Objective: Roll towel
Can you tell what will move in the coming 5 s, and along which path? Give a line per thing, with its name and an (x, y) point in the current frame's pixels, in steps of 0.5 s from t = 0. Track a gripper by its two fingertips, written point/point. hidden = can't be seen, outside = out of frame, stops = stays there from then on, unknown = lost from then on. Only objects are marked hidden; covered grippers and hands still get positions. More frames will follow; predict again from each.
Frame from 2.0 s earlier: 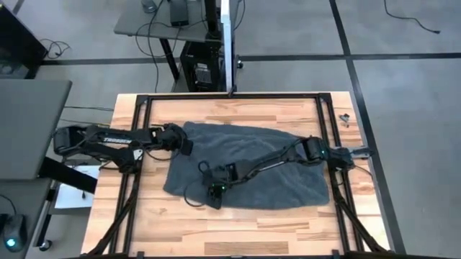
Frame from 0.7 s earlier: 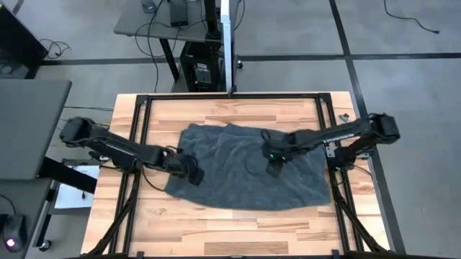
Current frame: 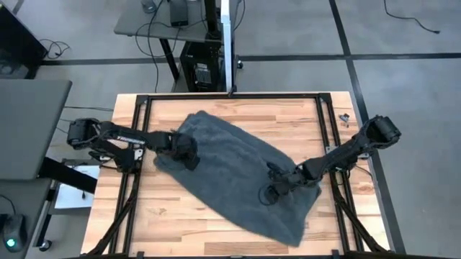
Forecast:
grey towel: (238, 178) (236, 173) (236, 173) (225, 171) (217, 169) (215, 170) (212, 166) (209, 162) stops
robot's left gripper: (185, 155)/(189, 158) (201, 147)/(204, 150) (225, 193)/(228, 195) (202, 189)/(206, 192) (198, 177)/(201, 182) (198, 189)/(201, 194) (198, 196)/(201, 201) (200, 209)/(202, 214) (204, 224)/(207, 230) (216, 253)/outside (214, 243)/(216, 252)
robot's right gripper: (263, 194)/(268, 190) (269, 189)/(271, 183) (306, 219)/(310, 212) (288, 234)/(292, 228) (258, 228)/(263, 226) (250, 228)/(256, 227) (234, 220)/(235, 220) (228, 211)/(228, 211) (226, 212)/(226, 212) (229, 219)/(229, 219) (230, 219)/(230, 219)

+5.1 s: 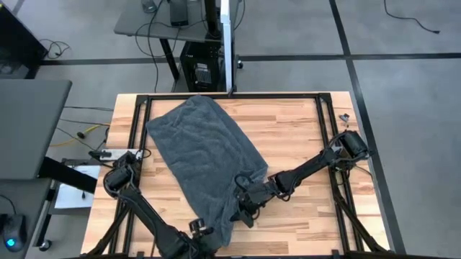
robot's left gripper: (215, 241)/(217, 250) (221, 230)/(223, 239) (223, 229)/(225, 238) (220, 227)/(224, 235) (220, 226)/(223, 235) (220, 226)/(223, 235) (219, 227)/(223, 235) (212, 234)/(215, 242) (210, 235)/(213, 243) (225, 229)/(230, 236) (234, 230)/(239, 236)
robot's right gripper: (230, 219)/(230, 219) (227, 215)/(227, 215) (226, 213)/(226, 213) (229, 214)/(227, 209) (261, 198)/(261, 189) (262, 195)/(262, 185) (248, 194)/(248, 185) (264, 186)/(264, 186) (274, 188)/(274, 188) (284, 204)/(285, 196) (277, 201)/(278, 193)

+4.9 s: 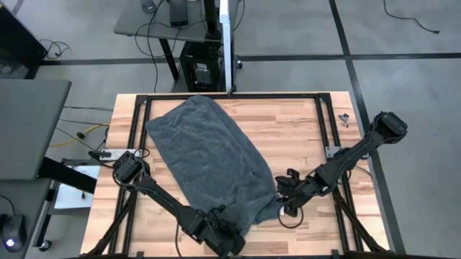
grey towel: (214, 167) (210, 180) stops
robot's left gripper: (237, 226)/(242, 232) (206, 258)/outside (205, 245)/(209, 252) (197, 211)/(202, 218) (186, 188)/(191, 194) (186, 186)/(190, 192) (188, 185)/(191, 192) (189, 185)/(192, 192) (185, 187)/(188, 194) (187, 188)/(190, 195) (190, 195)/(193, 202)
robot's right gripper: (277, 201)/(277, 193) (280, 201)/(281, 194) (258, 202)/(259, 197) (239, 209)/(241, 206) (239, 217)/(239, 216) (252, 234)/(252, 234) (267, 225)/(267, 223) (260, 227)/(260, 227) (285, 213)/(285, 213) (268, 225)/(268, 225) (269, 220)/(270, 219)

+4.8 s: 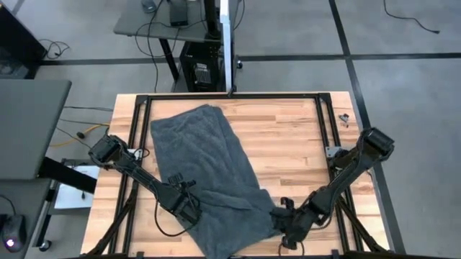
grey towel: (212, 181) (212, 181) (212, 181) (215, 181) (220, 181) (221, 181) (222, 180) (223, 178) (214, 170) stops
robot's left gripper: (187, 191)/(190, 198) (186, 202)/(189, 210) (184, 205)/(187, 213) (183, 205)/(187, 213) (182, 207)/(185, 215) (183, 205)/(187, 212) (183, 173)/(189, 178) (185, 156)/(188, 162) (188, 141)/(191, 147) (200, 151)/(202, 157) (200, 212)/(203, 218)
robot's right gripper: (273, 228)/(273, 228) (259, 218)/(262, 210) (248, 213)/(251, 204) (251, 219)/(251, 219) (275, 211)/(275, 211) (276, 210)/(278, 206) (253, 206)/(259, 199) (251, 217)/(256, 211) (239, 207)/(242, 198) (246, 198)/(246, 188) (244, 191)/(246, 182)

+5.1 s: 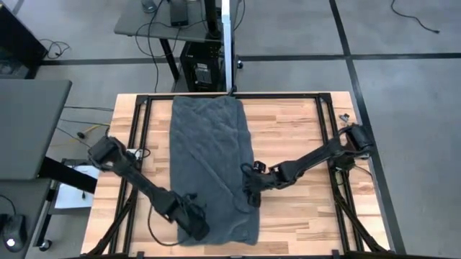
robot's left gripper: (199, 220)/(203, 226) (192, 228)/(196, 234) (197, 225)/(201, 231) (195, 232)/(199, 238) (197, 218)/(201, 223) (202, 191)/(204, 199) (197, 190)/(199, 197) (198, 190)/(200, 197) (209, 195)/(208, 203) (199, 209)/(199, 219) (182, 247)/(182, 257)
robot's right gripper: (243, 191)/(244, 182) (248, 187)/(250, 178) (245, 204)/(246, 194) (243, 203)/(244, 193) (247, 213)/(247, 204) (244, 240)/(245, 231) (246, 244)/(250, 235) (248, 256)/(251, 246) (250, 250)/(251, 238) (261, 235)/(259, 221) (255, 248)/(253, 234)

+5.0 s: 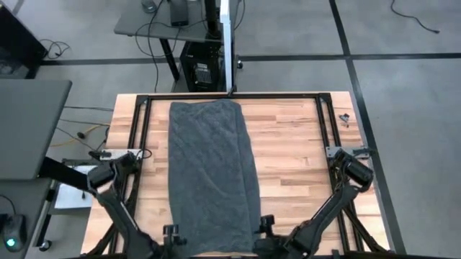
robot's left gripper: (182, 247)/(182, 257) (188, 251)/outside (189, 252)/outside (189, 249)/(189, 258) (187, 239)/(188, 248) (188, 240)/(189, 248) (189, 239)/(190, 248) (190, 240)/(190, 241) (183, 247)/(183, 247) (179, 236)/(179, 236) (178, 237)/(178, 237)
robot's right gripper: (255, 248)/(253, 234) (252, 250)/(250, 236) (252, 250)/(251, 235) (252, 251)/(251, 236) (252, 258)/(250, 243) (247, 256)/(245, 242) (249, 249)/(247, 237) (245, 231)/(245, 228) (252, 233)/(252, 232) (251, 231)/(251, 231) (248, 239)/(248, 235)

